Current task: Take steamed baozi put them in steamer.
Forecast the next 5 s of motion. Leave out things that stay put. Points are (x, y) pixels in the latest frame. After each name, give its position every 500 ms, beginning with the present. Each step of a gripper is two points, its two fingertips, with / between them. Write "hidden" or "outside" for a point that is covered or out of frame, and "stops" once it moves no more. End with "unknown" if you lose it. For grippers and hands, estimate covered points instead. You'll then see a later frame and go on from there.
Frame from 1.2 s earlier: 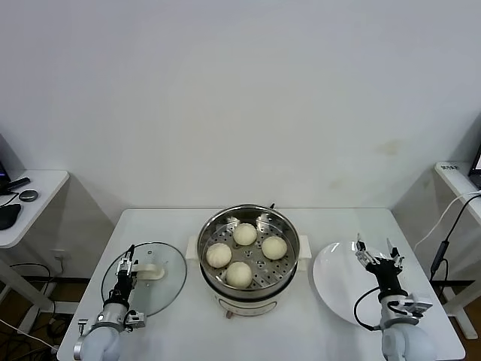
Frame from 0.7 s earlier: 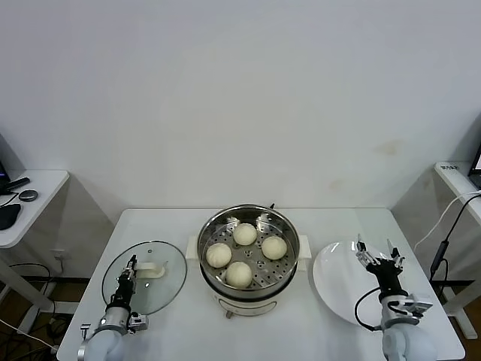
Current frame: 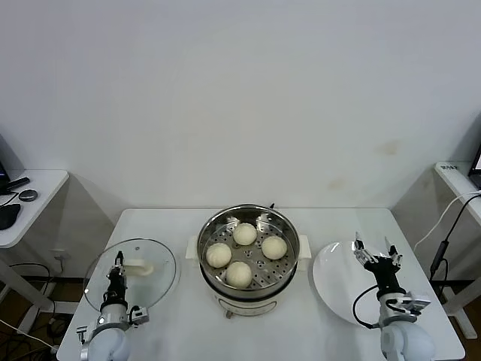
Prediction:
glass lid with white handle: (130, 275) (132, 258) (149, 242) (217, 235) (253, 238) (251, 241) (250, 244) stops
robot's left gripper: (123, 252)/(123, 254) (98, 236)/(99, 239) (121, 214)/(123, 217) (200, 205)/(202, 208) (239, 207)/(240, 209) (244, 213)/(244, 216) (242, 213)/(242, 216) (240, 214)/(240, 217) (238, 214)/(239, 217) (239, 216)/(239, 219) (240, 216)/(241, 223)
robot's right gripper: (390, 237)/(362, 231) (385, 239)/(358, 234) (388, 246)/(360, 240) (388, 250)/(360, 245) (388, 249)/(360, 243) (385, 248)/(358, 242) (385, 249)/(357, 243) stops

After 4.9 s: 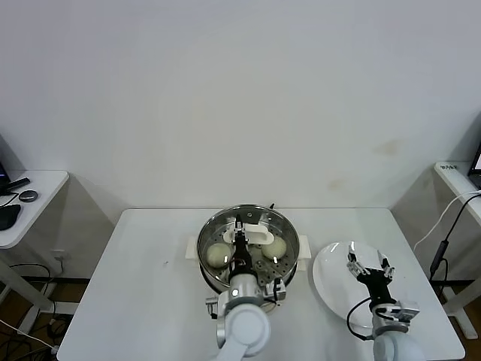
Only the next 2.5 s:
robot's left gripper: (239, 216)/(240, 221) (243, 217)/(246, 235) (217, 215)/(230, 239) (143, 229)/(176, 244) (124, 280)/(161, 285) (125, 297)/(162, 300)
robot's right gripper: (382, 250)/(355, 244) (383, 252)/(355, 246) (379, 257)/(350, 253) (368, 272)/(338, 272) (358, 289)/(327, 291) (356, 292)/(324, 298)

